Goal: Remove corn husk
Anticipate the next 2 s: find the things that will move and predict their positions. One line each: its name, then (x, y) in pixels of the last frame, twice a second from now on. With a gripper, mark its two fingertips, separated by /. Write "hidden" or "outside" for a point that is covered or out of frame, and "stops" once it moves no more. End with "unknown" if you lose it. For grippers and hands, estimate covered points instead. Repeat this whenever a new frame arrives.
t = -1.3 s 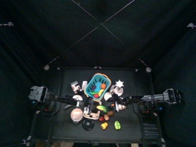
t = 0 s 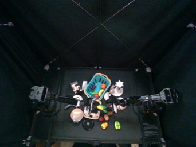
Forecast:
robot's right gripper: (105, 111)/(104, 104) (104, 111)/(104, 105) (104, 108)/(104, 106) (104, 107)/(104, 106) (107, 106)/(107, 105)

